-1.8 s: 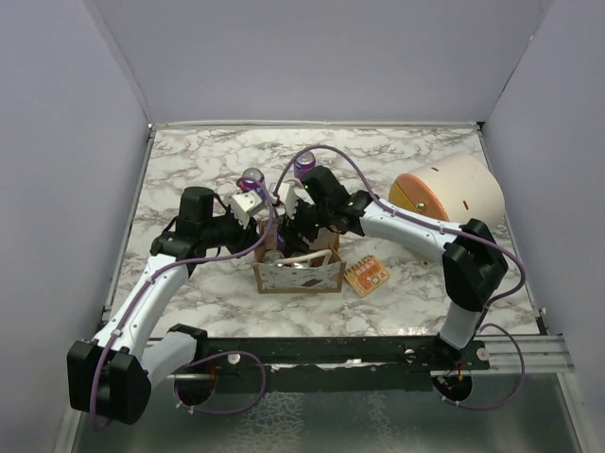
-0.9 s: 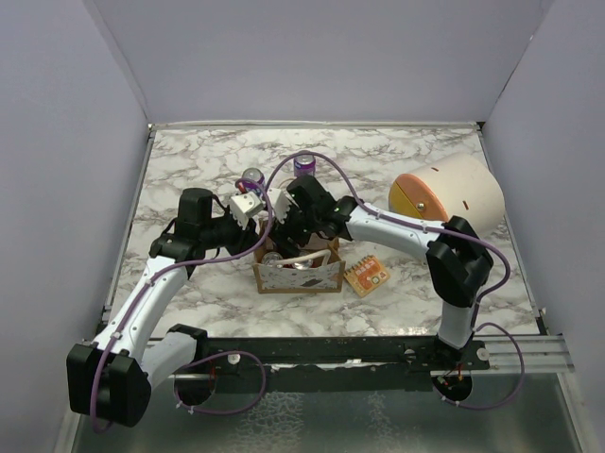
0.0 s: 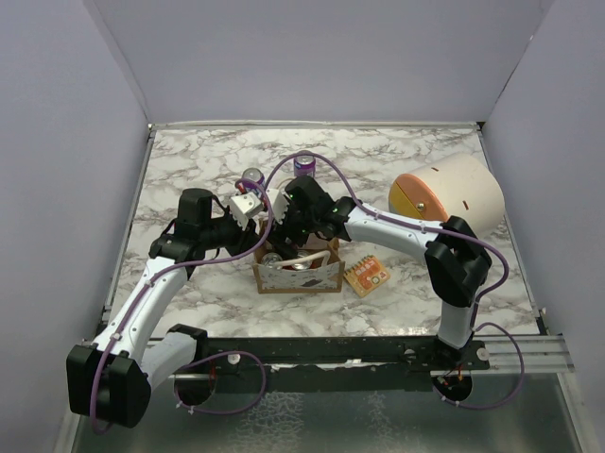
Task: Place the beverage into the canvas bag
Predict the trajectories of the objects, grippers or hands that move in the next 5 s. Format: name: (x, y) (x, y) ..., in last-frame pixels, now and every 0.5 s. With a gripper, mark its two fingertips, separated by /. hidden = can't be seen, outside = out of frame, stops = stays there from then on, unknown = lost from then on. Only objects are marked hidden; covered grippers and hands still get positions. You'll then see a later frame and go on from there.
purple soda can: (254, 188) (254, 188) (254, 188) (254, 188) (254, 188) (254, 188) (254, 188) (254, 188) (252, 188) (241, 174) (249, 176)
robot's left gripper: (259, 236)/(263, 241) (259, 236)/(262, 241) (258, 237)/(262, 242) (259, 227)/(265, 237) (244, 189)/(258, 203) (235, 164)/(261, 182) (242, 165)/(268, 180) (245, 173)/(266, 183) (246, 175)/(264, 183) (232, 159)/(252, 170) (232, 152)/(253, 169)
robot's right gripper: (275, 254)/(285, 230) (274, 250)/(284, 223) (272, 238)/(283, 210) (283, 228)/(294, 199) (299, 218)/(308, 186) (328, 213)/(341, 177) (335, 218)/(348, 183) (335, 222)/(347, 186) (334, 225)/(346, 189) (333, 238)/(343, 210) (327, 248)/(335, 226)

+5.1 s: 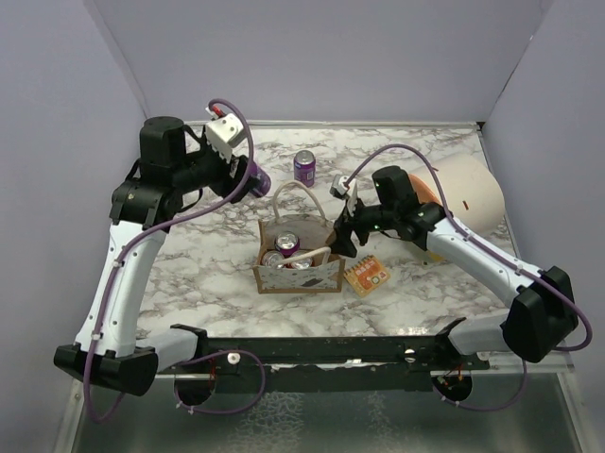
purple soda can: (252, 178) (279, 212) (294, 227) (308, 235) (319, 242) (325, 248) (326, 251) (326, 254) (326, 257) stops
robot's left gripper: (239, 160)/(258, 179) (268, 192)/(278, 215) (291, 208)/(296, 232) (311, 217)/(312, 240) (324, 225)/(323, 249) (330, 234)/(327, 257) (333, 241)/(329, 263) (333, 245)/(329, 266) (332, 251)/(326, 272) (333, 254)/(327, 275) (334, 252)/(326, 279)
robot's right gripper: (326, 249)/(334, 227) (330, 249)/(338, 231) (334, 247)/(342, 231) (337, 246)/(344, 232) (341, 249)/(349, 233) stops

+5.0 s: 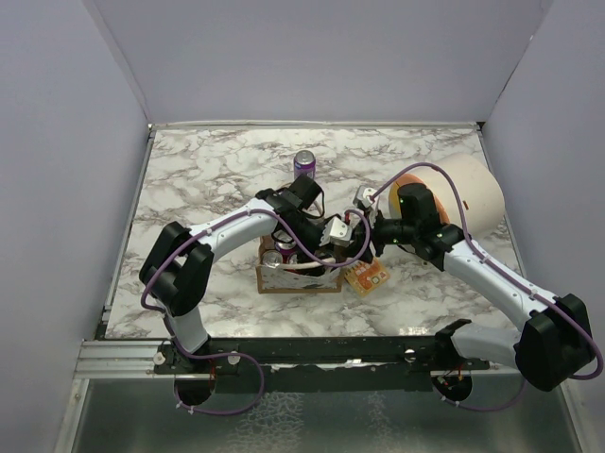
robot's left gripper: (334, 252)/(326, 279) (334, 244)/(326, 273) (327, 230)/(319, 262) (301, 188)/(302, 224) (258, 160)/(275, 193) (236, 159)/(260, 188) (238, 166)/(262, 195) stops
robot's right gripper: (343, 251)/(348, 237) (342, 252)/(347, 237) (343, 254)/(348, 238) (341, 237)/(348, 214) (336, 204)/(350, 177) (327, 176)/(349, 152) (319, 169)/(342, 147) (309, 172)/(329, 151) (301, 172)/(320, 152) (294, 170)/(312, 153) (295, 170)/(307, 158)

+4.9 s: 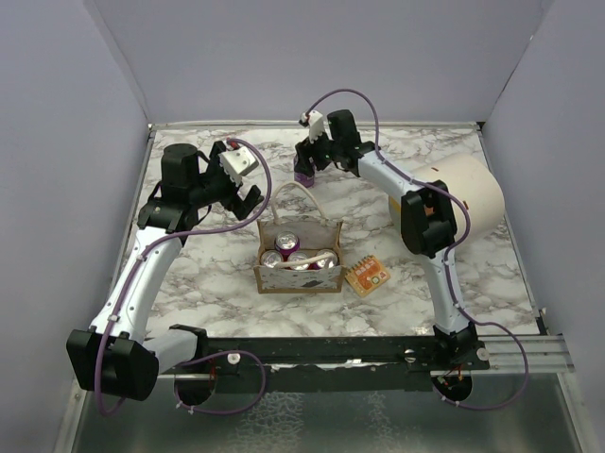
purple soda can: (304, 168) (308, 171) (319, 150) (334, 150) (331, 194) (319, 217) (313, 228) (315, 233) (314, 237) stops
robot's left gripper: (240, 167)/(263, 196) (243, 169)/(264, 199) (254, 180)/(270, 209) (265, 181)/(280, 204) (276, 181)/(287, 196) (282, 185)/(284, 188) stops
robot's right gripper: (295, 170)/(307, 158) (298, 171)/(311, 158) (310, 148)/(324, 132) (327, 151)/(342, 131) (328, 201)/(331, 177) (312, 229)/(311, 205) (310, 234)/(310, 212) (311, 239)/(311, 218) (312, 243)/(312, 222) (309, 249)/(309, 227) (309, 250)/(309, 228)

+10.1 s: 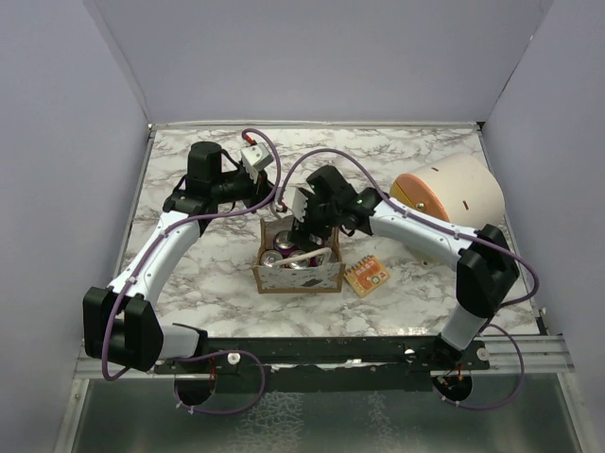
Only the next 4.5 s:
robot's left gripper: (282, 192)/(283, 193) (281, 191)/(282, 193) (279, 190)/(280, 192) (265, 163)/(279, 183) (216, 141)/(249, 161) (170, 142)/(210, 150) (158, 139)/(202, 146) (160, 146)/(204, 154) (153, 153)/(198, 160) (159, 158)/(202, 165)
robot's right gripper: (301, 248)/(307, 219) (306, 245)/(313, 214) (310, 235)/(318, 203) (335, 197)/(354, 167) (365, 165)/(396, 144) (384, 151)/(421, 136) (413, 146)/(455, 135) (422, 154)/(467, 143) (430, 160)/(476, 148) (439, 162)/(485, 151)

